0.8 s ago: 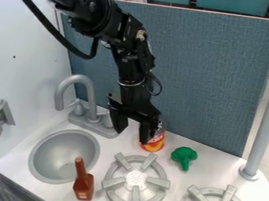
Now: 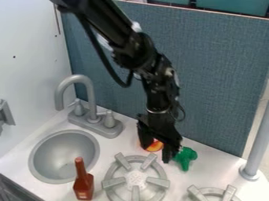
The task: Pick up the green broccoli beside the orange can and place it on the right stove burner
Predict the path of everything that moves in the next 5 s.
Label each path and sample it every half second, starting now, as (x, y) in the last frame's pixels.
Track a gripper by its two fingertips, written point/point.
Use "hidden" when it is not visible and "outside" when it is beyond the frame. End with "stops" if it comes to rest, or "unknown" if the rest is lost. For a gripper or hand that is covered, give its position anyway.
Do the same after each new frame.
green toy broccoli: (184, 157) (184, 157) (185, 158) (186, 159) (181, 156) (175, 151) (171, 151) (194, 190) (202, 199) hidden hidden
black robot gripper: (145, 148)/(166, 162) (161, 147)/(179, 163) (171, 148)/(188, 164) (174, 152)/(189, 167) (169, 150)/(185, 164) (163, 147)/(179, 160) (158, 149)/(175, 162) (182, 187)/(202, 195) (192, 199)/(212, 199) (196, 199)/(214, 199) (196, 199)/(217, 199)

